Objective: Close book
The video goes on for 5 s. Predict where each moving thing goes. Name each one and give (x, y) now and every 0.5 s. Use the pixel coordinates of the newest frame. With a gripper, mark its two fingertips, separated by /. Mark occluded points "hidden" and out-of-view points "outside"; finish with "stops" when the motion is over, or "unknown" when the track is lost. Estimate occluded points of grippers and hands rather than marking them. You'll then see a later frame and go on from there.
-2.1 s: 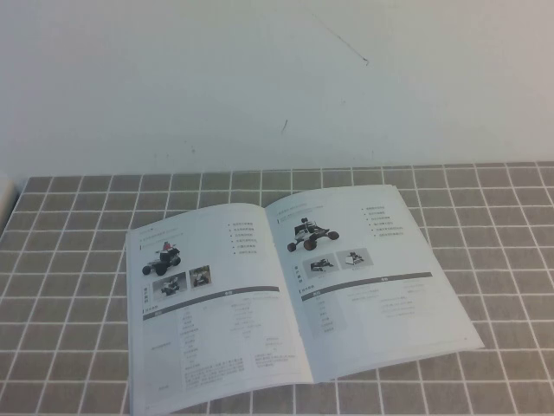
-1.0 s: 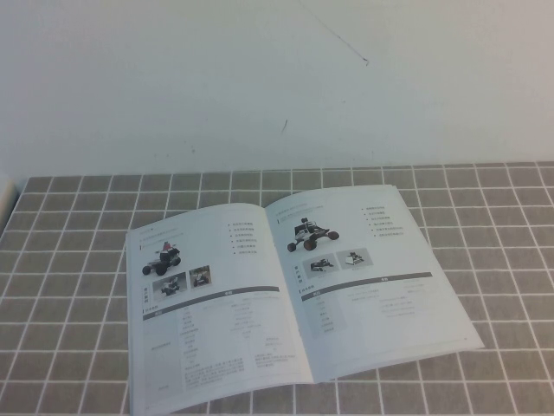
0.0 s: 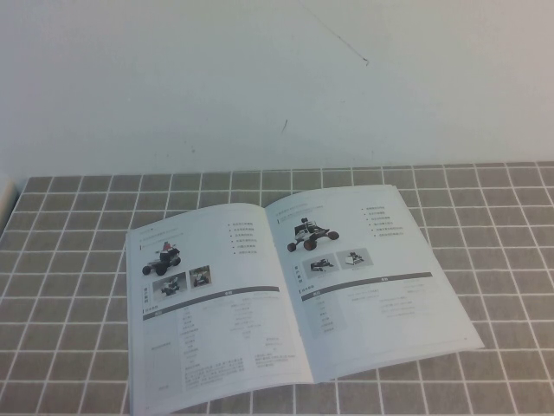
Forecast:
left gripper: outside outside outside outside (93, 297)/(94, 305) (105, 293)/(105, 301) (124, 287)/(125, 294) (140, 283)/(140, 289) (140, 288)/(140, 294) (140, 292)/(140, 299) (151, 291)/(151, 297)
right gripper: outside outside outside outside (509, 224)/(512, 232) (479, 234)/(483, 241) (430, 249)/(433, 257) (390, 262)/(393, 269) (389, 266)/(391, 273) (387, 270)/(390, 277) (386, 273)/(389, 280)

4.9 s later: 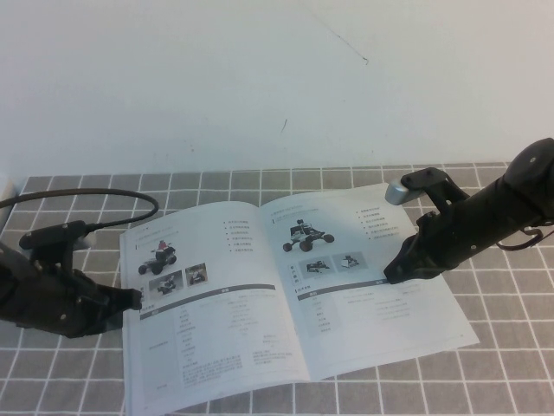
white robot catalogue book: (292, 293) (315, 285) (339, 276) (358, 268) (360, 263) (364, 267) (367, 275) stops
left gripper: (140, 296)/(140, 302) (193, 269)/(193, 275) (247, 241)/(247, 247) (294, 211)/(294, 217) (324, 171)/(324, 177) (363, 127)/(363, 133) (341, 97)/(341, 103) (241, 97)/(240, 103) (136, 119)/(136, 125) (39, 159)/(41, 166) (12, 205)/(15, 212)
right gripper: (386, 273)/(389, 280) (386, 273)/(389, 280) (387, 272)/(389, 279) (390, 263)/(393, 270) (412, 209)/(416, 216) (427, 155)/(431, 162) (398, 169)/(402, 177) (360, 236)/(364, 243) (406, 207)/(411, 214) (476, 139)/(482, 146) outside

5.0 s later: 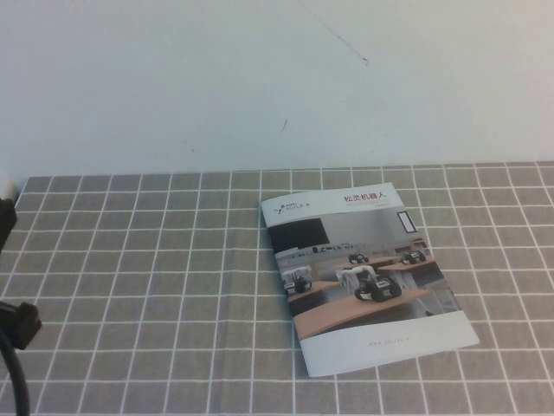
left gripper: (12, 205)/(15, 212) (29, 229)/(31, 236) (29, 226)/(31, 233) (12, 253)/(15, 260) outside outside outside outside outside outside outside

